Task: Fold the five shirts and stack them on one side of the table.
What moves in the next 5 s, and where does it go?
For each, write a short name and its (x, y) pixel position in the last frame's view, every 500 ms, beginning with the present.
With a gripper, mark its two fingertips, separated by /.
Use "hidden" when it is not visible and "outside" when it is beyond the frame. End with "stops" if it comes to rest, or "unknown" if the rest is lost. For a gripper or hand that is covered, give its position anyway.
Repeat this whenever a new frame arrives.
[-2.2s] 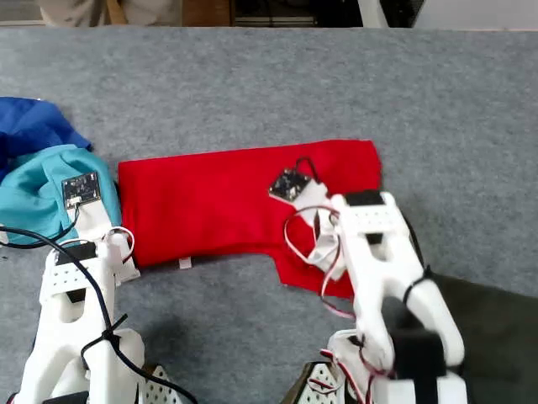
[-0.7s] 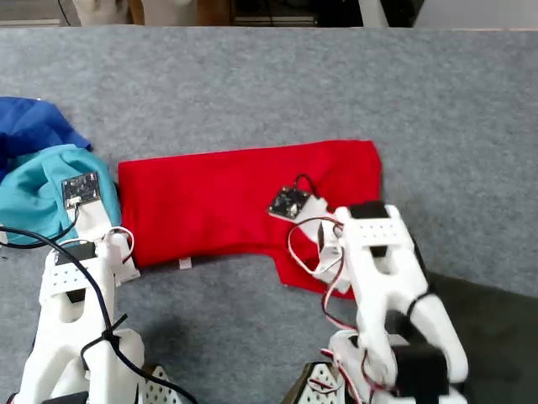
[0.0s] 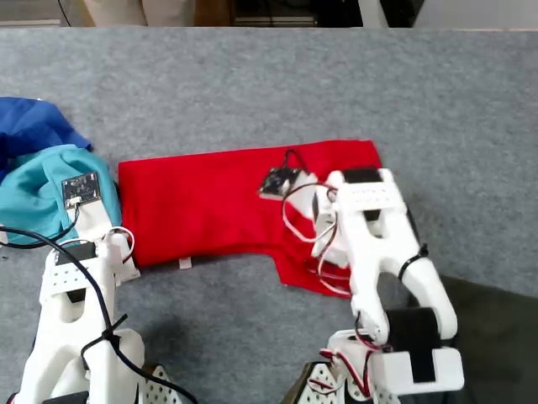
right gripper: (338, 265)/(343, 259) (335, 269)/(340, 261) (317, 281)/(322, 270) (319, 275)/(324, 260) (320, 270)/(325, 254) (315, 275)/(320, 261) (310, 280)/(315, 269) (312, 284)/(316, 273) (321, 278)/(326, 267) (332, 273)/(337, 264) (330, 287)/(336, 277)

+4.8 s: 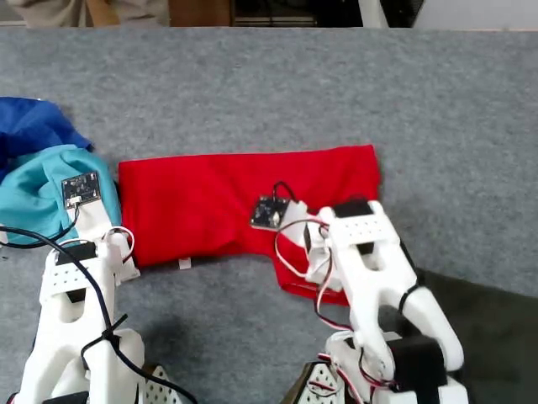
left gripper: (120, 260)/(113, 262) (120, 260)/(113, 262) (128, 252)/(121, 253) (135, 247)/(128, 248) (136, 257)/(129, 258) (133, 257)/(127, 258) stops
right gripper: (332, 284)/(338, 275) (328, 290)/(333, 280) (340, 228)/(345, 220) (349, 173)/(356, 167) (353, 148)/(359, 143) (352, 189)/(358, 182) (351, 242)/(356, 232) (333, 297)/(338, 273) (320, 302)/(325, 272) (319, 293)/(323, 272) (318, 280)/(321, 273)

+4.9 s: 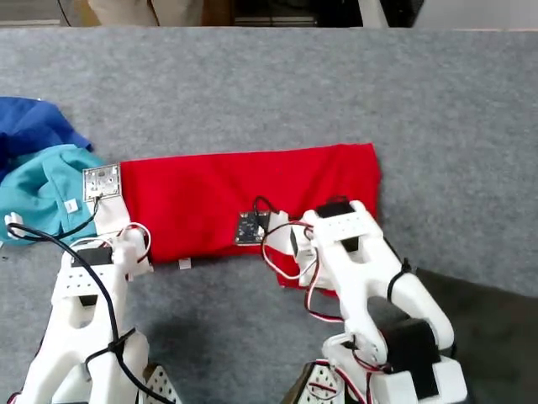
red shirt: (259, 212) (257, 210) (247, 200) (243, 194) (244, 197) (245, 199) (245, 199) (245, 199) (246, 198) (260, 196) (282, 192)
left gripper: (131, 258)/(124, 258) (131, 258)/(124, 258) (131, 258)/(124, 258) (131, 258)/(124, 258) (131, 262)/(124, 263) (125, 259)/(118, 260) (115, 236)/(99, 242) (140, 232)/(109, 242) (149, 233)/(131, 238) (172, 223)/(166, 225) (220, 208)/(214, 208)
right gripper: (319, 284)/(321, 276) (318, 266)/(320, 259) (309, 208)/(312, 202) (296, 175)/(298, 169) (299, 205)/(304, 190) (303, 227)/(309, 207) (318, 198)/(326, 186) (344, 175)/(351, 170) (355, 176)/(362, 172) (396, 182)/(403, 180) (451, 189)/(457, 189)

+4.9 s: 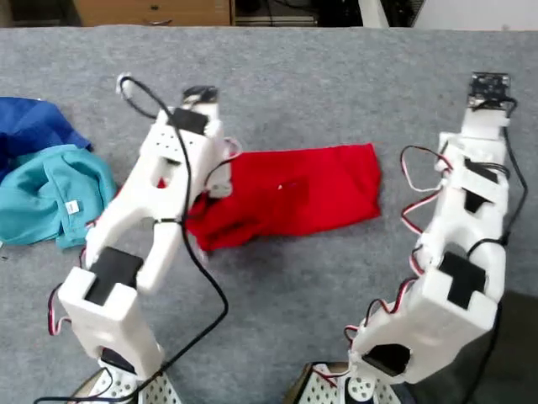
red shirt: (278, 193) (299, 187) (307, 185) (313, 184) (315, 185) (316, 185) (317, 184) (319, 183) (321, 182) (321, 179) (322, 178)
left gripper: (204, 210)/(198, 211) (283, 196)/(277, 194) (320, 194)/(314, 192) (351, 192)/(342, 190) (336, 178)/(315, 176) (249, 132)/(229, 133) (227, 146)/(209, 148) (205, 160)/(189, 164) (192, 168)/(177, 173) stops
right gripper: (450, 189)/(456, 189) (454, 189)/(461, 189) (466, 191)/(472, 193) (476, 194)/(483, 196) (476, 194)/(483, 196) (450, 187)/(457, 188) (396, 180)/(402, 178) (342, 173)/(348, 168) (323, 161)/(329, 155) (356, 141)/(362, 137) (382, 128)/(393, 123)

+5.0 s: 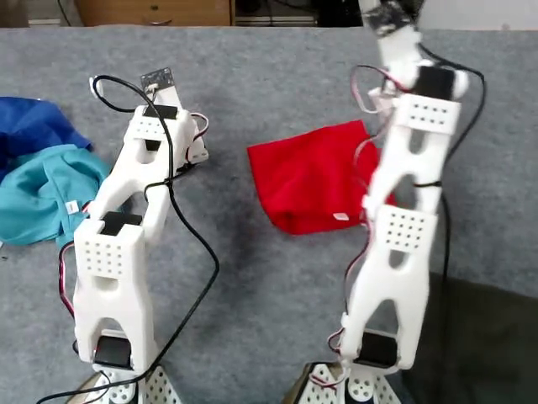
left gripper: (192, 168)/(177, 173) (192, 169)/(179, 173) (199, 175)/(190, 176) (254, 195)/(247, 196) (289, 218)/(283, 217) (294, 236)/(288, 235) (294, 233)/(288, 232) (271, 204)/(265, 204) (266, 197)/(259, 198) stops
right gripper: (382, 128)/(393, 123) (370, 147)/(379, 141) (368, 184)/(376, 181) (384, 189)/(391, 188) (398, 187)/(404, 186) (406, 183)/(412, 183) (408, 183)/(415, 183) (407, 175)/(413, 175) (411, 129)/(416, 130) (421, 107)/(426, 107) (423, 104)/(428, 104)

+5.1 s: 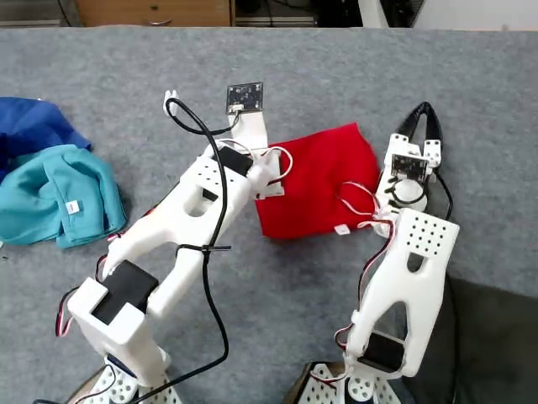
left gripper: (266, 197)/(259, 198) (266, 197)/(259, 198) (265, 198)/(259, 199) (263, 198)/(257, 199) (261, 195)/(255, 196) (261, 195)/(255, 196) (261, 193)/(254, 194) (261, 192)/(254, 192) (261, 191)/(254, 192) (261, 192)/(254, 193) (253, 166)/(237, 174)
right gripper: (423, 104)/(428, 104) (423, 104)/(428, 104) (423, 104)/(428, 104) (423, 104)/(428, 104) (423, 104)/(428, 104) (423, 104)/(428, 104) (423, 104)/(428, 104) (427, 99)/(433, 99) (435, 91)/(440, 91) (488, 100)/(496, 102) (434, 149)/(441, 150)

